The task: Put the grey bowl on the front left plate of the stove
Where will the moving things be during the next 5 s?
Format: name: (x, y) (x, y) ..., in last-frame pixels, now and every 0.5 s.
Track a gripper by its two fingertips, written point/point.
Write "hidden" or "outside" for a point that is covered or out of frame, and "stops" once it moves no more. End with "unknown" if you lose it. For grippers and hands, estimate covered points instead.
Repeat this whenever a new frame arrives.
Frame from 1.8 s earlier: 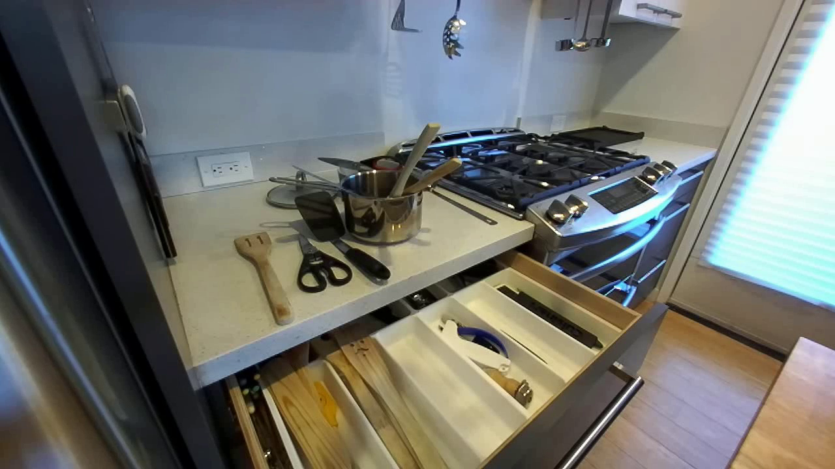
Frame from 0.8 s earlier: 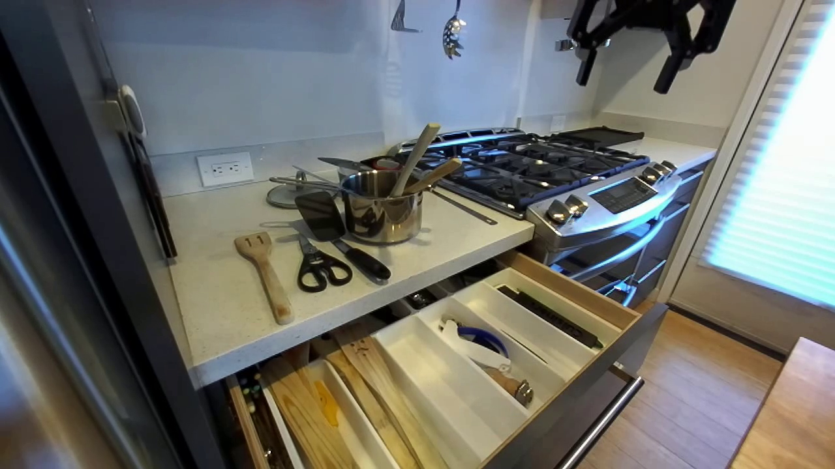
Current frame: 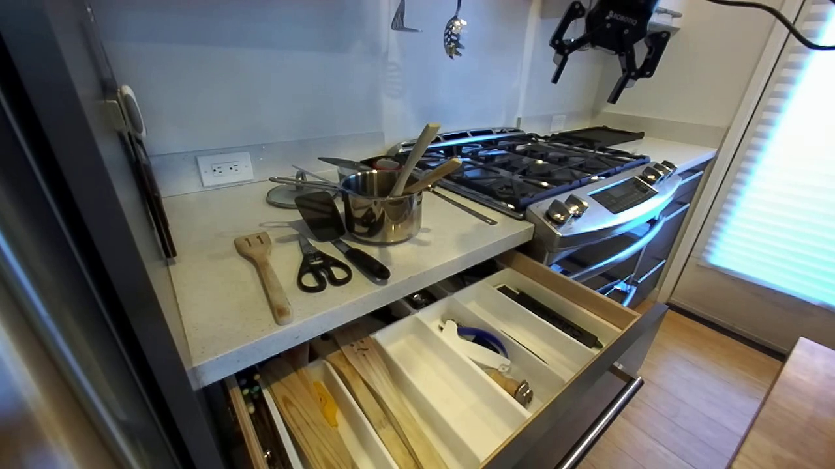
gripper: (610, 103)/(556, 86) (602, 105)/(551, 88) (551, 136)/(513, 122) (475, 136)/(444, 119) (469, 137)/(439, 120) (437, 176)/(403, 162) (443, 172)/(410, 162) (437, 176)/(405, 166) (426, 181)/(396, 171) (424, 187)/(401, 180) (417, 185)/(404, 181)

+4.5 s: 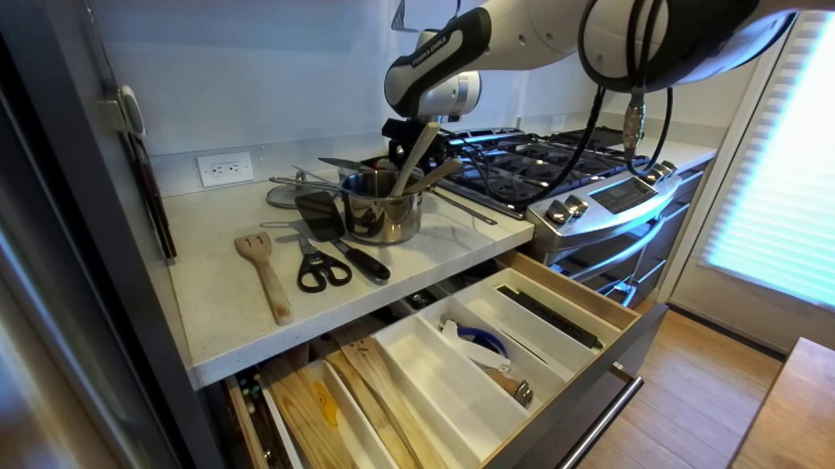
grey bowl: (372, 176) (375, 176) (379, 171) (384, 158) (393, 149) (416, 151) (427, 154) (462, 156) (516, 156) (538, 157) (539, 152)
table knife: (355, 165) (357, 165) (361, 159) (365, 148) (373, 140) (398, 141) (408, 143) (441, 146) (496, 147) (519, 151) (517, 142)
gripper: (424, 187)/(401, 179) (416, 185)/(404, 181) (413, 188)/(411, 187) (420, 175)/(417, 174) (425, 153)/(423, 152) (451, 151)/(448, 150) (459, 153)/(457, 152) (484, 162)/(482, 161) (557, 153)/(555, 153) (560, 162)/(558, 162) (569, 155)/(567, 153)

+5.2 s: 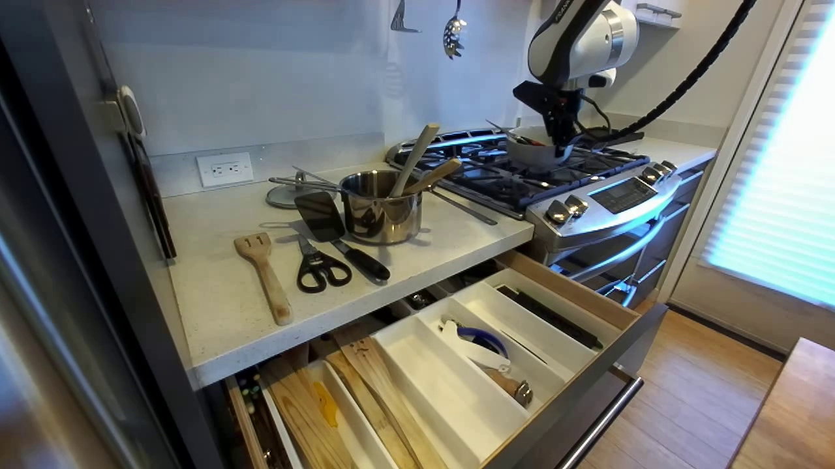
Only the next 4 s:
grey bowl: (539, 150) (526, 148) (526, 155) (524, 157) (519, 156) (516, 156) (514, 158) stops
table knife: (515, 137) (504, 135) (505, 146) (502, 148) (498, 147) (495, 147) (494, 150) stops
gripper: (560, 155)/(559, 154) (547, 154)/(545, 153) (548, 163)/(547, 162) (546, 168)/(544, 167) (539, 165)/(537, 164) (536, 164)/(535, 163) (534, 167)/(532, 166) (534, 170)/(532, 169) (537, 163)/(526, 154)

